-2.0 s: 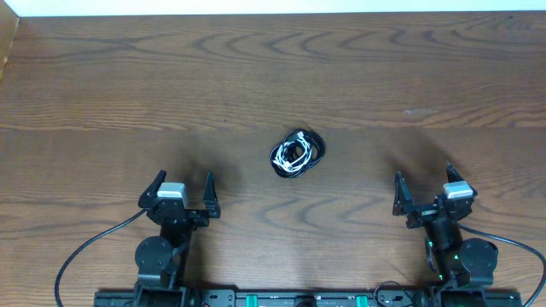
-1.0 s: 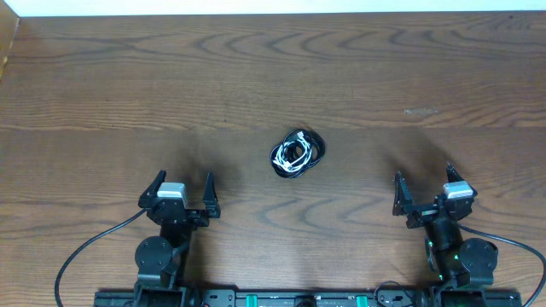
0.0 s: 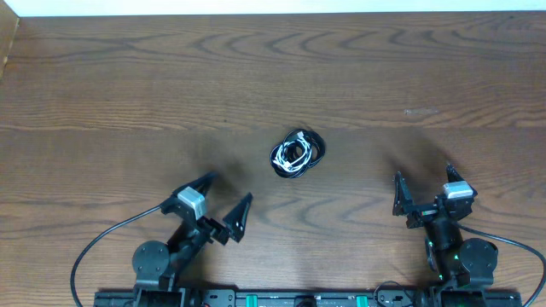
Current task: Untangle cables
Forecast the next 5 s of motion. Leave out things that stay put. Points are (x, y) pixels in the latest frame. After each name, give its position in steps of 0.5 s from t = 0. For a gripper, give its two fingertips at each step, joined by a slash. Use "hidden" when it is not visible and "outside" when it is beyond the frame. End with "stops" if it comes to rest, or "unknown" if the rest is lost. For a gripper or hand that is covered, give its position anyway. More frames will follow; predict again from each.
robot's left gripper: (217, 176)/(250, 196) (193, 185)/(233, 199) (199, 218)/(237, 211) (176, 230)/(215, 208) (177, 223)/(215, 202) stops
robot's right gripper: (398, 175)/(444, 168) (398, 175)/(445, 168) (398, 175)/(445, 168) (398, 175)/(445, 168) (379, 206)/(407, 169) (400, 199)/(443, 168) (391, 184)/(419, 154) (355, 167)/(392, 162) (304, 136)/(346, 130) (303, 134)/(329, 131) (300, 136)/(314, 135)

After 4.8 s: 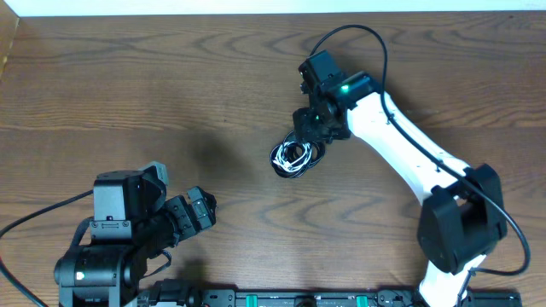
black cable: (299, 153) (299, 153) (299, 153) (299, 149) (304, 132) (311, 120) (308, 133) (305, 146) stops
white cable: (293, 153) (293, 153) (293, 153) (292, 151) (299, 140) (312, 133) (319, 142) (327, 150) (313, 156) (303, 161) (308, 156)
robot's right gripper: (298, 135)/(321, 132) (300, 138)/(314, 137) (302, 141)/(314, 139) (308, 140)/(308, 140) (308, 82)/(308, 82) (343, 100)/(343, 100) (278, 87)/(278, 87) (324, 104)/(324, 104) (325, 114)/(374, 118) (294, 137)/(335, 133) (319, 152)/(319, 152)

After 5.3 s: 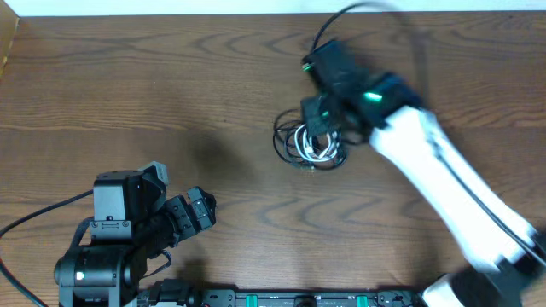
black cable: (307, 142) (328, 159) (321, 152) (327, 161) (337, 161) (342, 159) (342, 159) (341, 159) (332, 157) (325, 155) (321, 152)
white cable: (316, 142) (371, 175) (309, 149) (363, 178) (390, 179) (393, 173) (393, 173) (394, 173) (381, 155) (359, 128) (332, 121)
robot's right gripper: (318, 112)/(318, 112) (391, 83)/(391, 83) (296, 62)/(296, 62) (386, 103)/(392, 105) (365, 114)/(401, 118) (372, 140)/(417, 142) (400, 152)/(442, 163) (413, 172)/(436, 179) (407, 151)/(407, 151) (375, 109)/(375, 109) (305, 107)/(305, 107)

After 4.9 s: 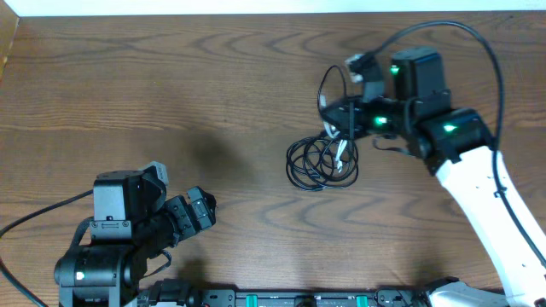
black cable: (323, 152) (314, 151) (321, 163) (318, 168) (318, 168) (318, 168) (318, 168) (318, 168) (318, 168) (318, 168) (322, 161)
white cable: (335, 135) (318, 68) (381, 111) (346, 68) (409, 99) (391, 118) (389, 145) (386, 173) (386, 173) (378, 170) (364, 114)
robot's right gripper: (319, 111)/(319, 111) (354, 3)/(354, 3) (366, 45)/(366, 45) outside (450, 62)/(450, 62) (433, 75)/(433, 75) (386, 90)/(430, 99) (341, 126)/(382, 127) (332, 146)/(353, 145) (342, 143)/(342, 143) (363, 54)/(363, 54)

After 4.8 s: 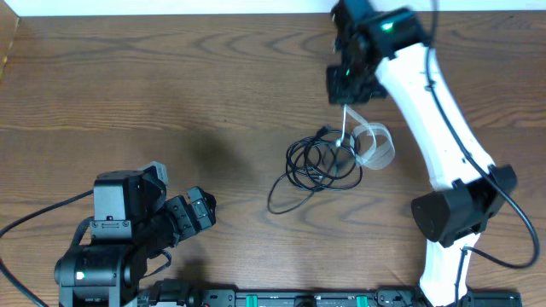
black cable: (319, 165) (325, 153) (322, 153) (318, 153) (317, 148) (322, 147) (321, 151) (320, 154) (320, 156) (320, 165) (320, 160)
white cable: (367, 141) (360, 75) (320, 78) (286, 93) (334, 79) (313, 105) (297, 120) (297, 128) (306, 134) (302, 148) (302, 128)
robot's right gripper: (344, 96)/(344, 96) (383, 27)/(383, 27) (371, 45)/(371, 45) (342, 56)/(342, 56) (325, 52)/(325, 52) (363, 47)/(363, 47) (300, 85)/(300, 85) (312, 98)/(312, 98) (327, 100)/(327, 100) (329, 164)/(329, 164) (308, 134)/(308, 134)

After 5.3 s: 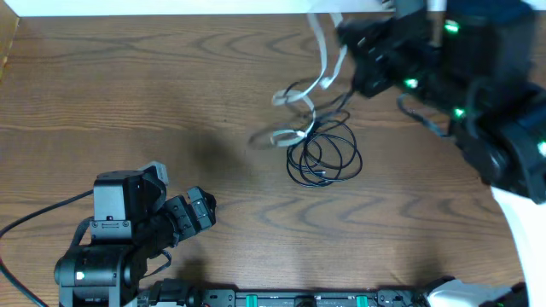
black cable: (320, 144) (323, 151) (315, 156) (317, 169) (317, 176) (317, 176) (317, 176) (317, 170) (315, 149) (312, 147) (342, 150)
white cable: (309, 83) (336, 100) (321, 148) (322, 162) (326, 165) (326, 165) (324, 165) (326, 147) (337, 102) (342, 91) (352, 85)
robot's right gripper: (343, 27)/(343, 27) (318, 59)/(318, 59) (315, 73)/(316, 74) (348, 82)/(379, 94) (336, 143)/(380, 130) (323, 180)/(350, 158) (342, 178)/(345, 175) (326, 136)/(326, 136) (315, 35)/(315, 35) (410, 26)/(410, 26) (316, 35)/(316, 35)

